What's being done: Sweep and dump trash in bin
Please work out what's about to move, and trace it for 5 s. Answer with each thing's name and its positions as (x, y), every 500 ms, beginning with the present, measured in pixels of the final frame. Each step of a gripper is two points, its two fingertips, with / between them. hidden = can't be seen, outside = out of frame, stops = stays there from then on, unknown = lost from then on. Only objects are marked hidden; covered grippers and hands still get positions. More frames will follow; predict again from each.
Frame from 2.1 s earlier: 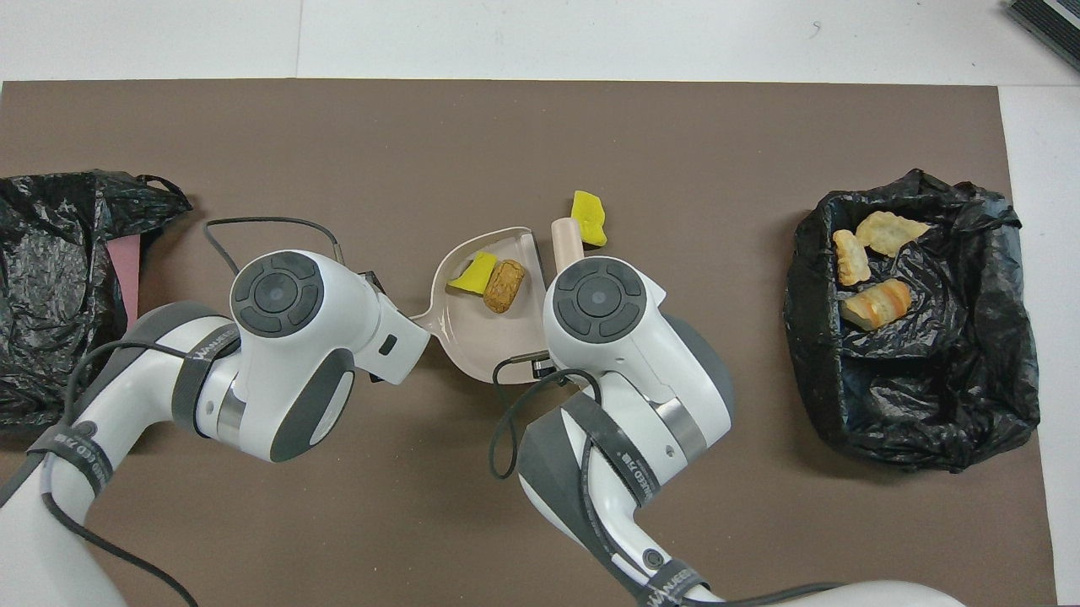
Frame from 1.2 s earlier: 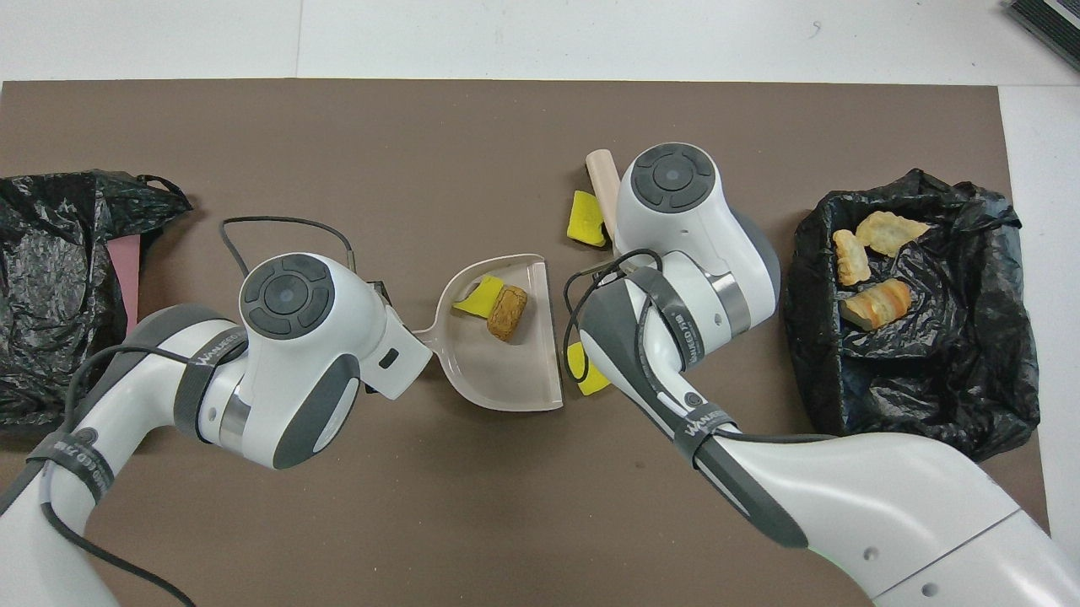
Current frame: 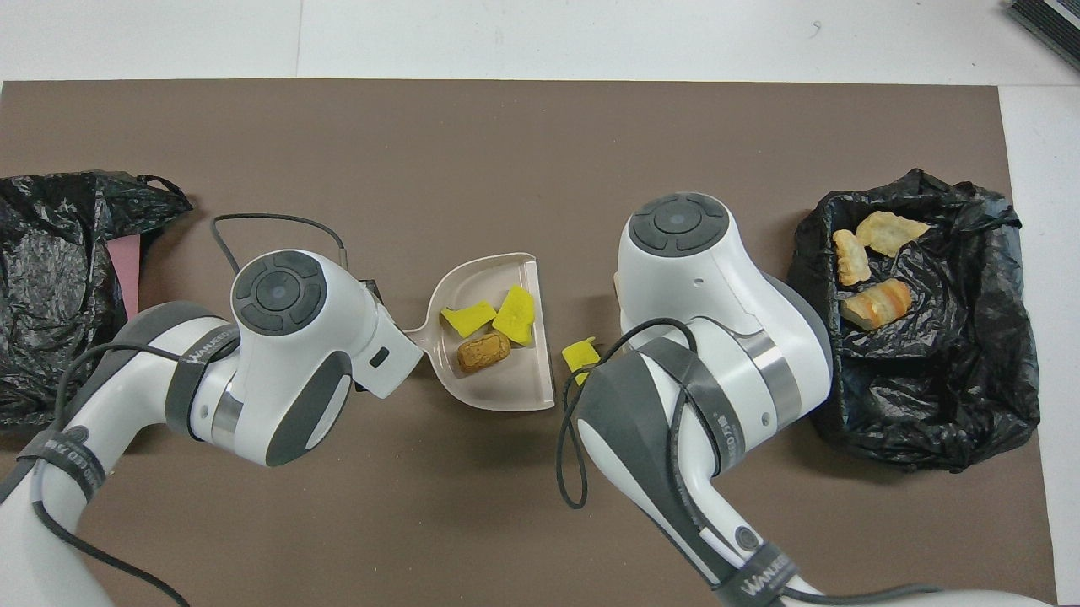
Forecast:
beige dustpan: (472, 332) (494, 359) (490, 361) (466, 337) (415, 299) (349, 263) (244, 247) (120, 248) (24, 277) (9, 295) (5, 303)
beige hand brush: hidden (658, 390) (582, 427) (574, 436) (557, 458) (494, 509) (483, 525) stops
yellow sponge piece: (467, 315) (491, 343) (489, 329) (466, 307) (409, 270) (346, 232) (245, 215) (124, 218) (17, 239) hidden hidden
yellow sponge piece: (515, 314) (540, 338) (532, 329) (508, 308) (450, 271) (389, 232) (289, 214) (170, 215) (64, 239) (3, 244) (0, 251)
yellow sponge piece: (586, 361) (597, 372) (540, 379) (517, 375) (462, 341) (401, 308) (297, 297) (173, 302) (61, 330) (1, 329) hidden
brown bread piece: (483, 352) (507, 377) (492, 381) (469, 359) (412, 323) (348, 290) (245, 278) (126, 280) (19, 305) hidden hidden
robot's left gripper: (378, 350)/(376, 329) (405, 378)/(404, 357) (405, 383)/(403, 362) (383, 362)/(381, 341) (322, 328)/(320, 308) (251, 292)/(248, 270) (131, 280)/(130, 256) (1, 288)/outside outside outside outside
robot's right gripper: (670, 414)/(650, 418) (682, 450)/(664, 452) (605, 488)/(587, 491) (602, 502)/(583, 505) (580, 528)/(560, 529) outside outside outside outside (494, 586)/(438, 587) (598, 505)/(518, 496)

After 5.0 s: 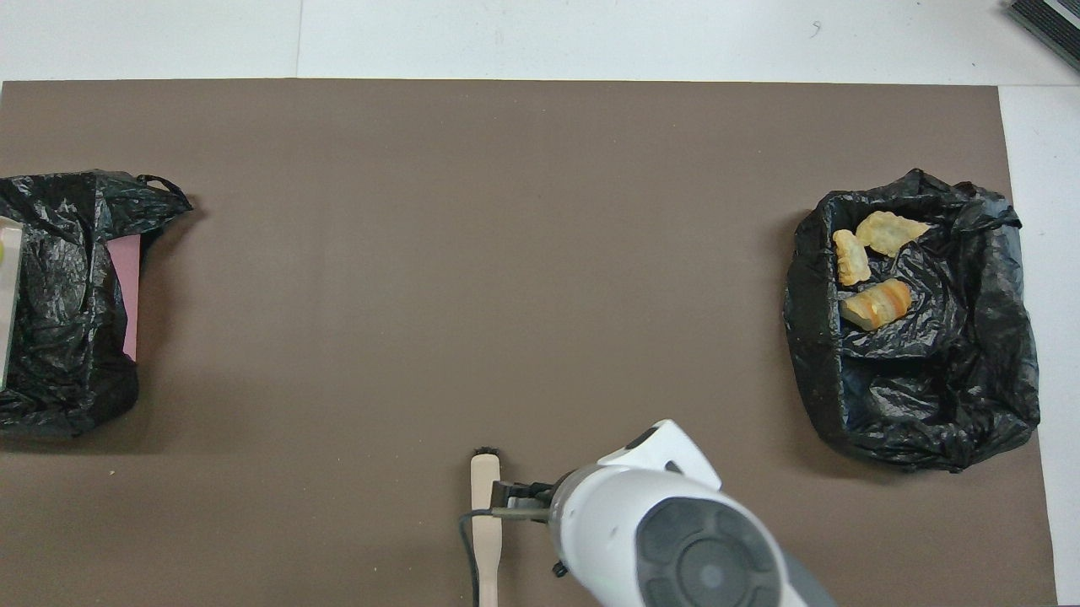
beige dustpan: (5, 303) (3, 241) hidden (53, 257) (139, 214) (259, 206) (361, 221) (442, 246) (457, 256) stops
yellow sponge piece: (0, 251) (28, 257) (28, 248) (29, 248) (29, 248) hidden (29, 248) (29, 248) (29, 248) (29, 248) hidden
robot's left gripper: outside outside outside outside (36, 295)/(12, 277) (213, 293)/(185, 287) (343, 301)/(319, 299) (450, 327)/(429, 325) (435, 300)/(374, 302) (327, 247)/(257, 256) (199, 267)/(117, 266)
robot's right gripper: (602, 501)/(521, 492) (727, 399)/(641, 406) (830, 324)/(736, 328) (843, 304)/(749, 294) (859, 301)/(765, 287) (879, 297)/(786, 280) (896, 299)/(802, 280) (924, 306)/(828, 287) (924, 309)/(828, 291) (948, 307)/(852, 285) (947, 307)/(852, 285)

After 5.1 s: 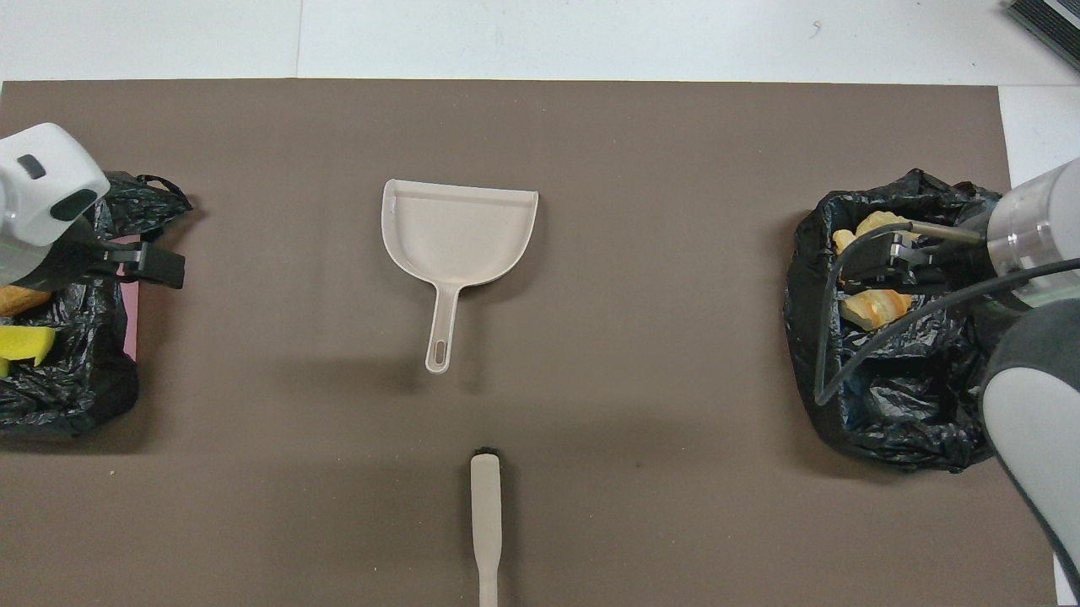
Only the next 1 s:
robot's left gripper: (175, 276)/(91, 272) (114, 306)/(20, 300) (118, 290)/(26, 284)

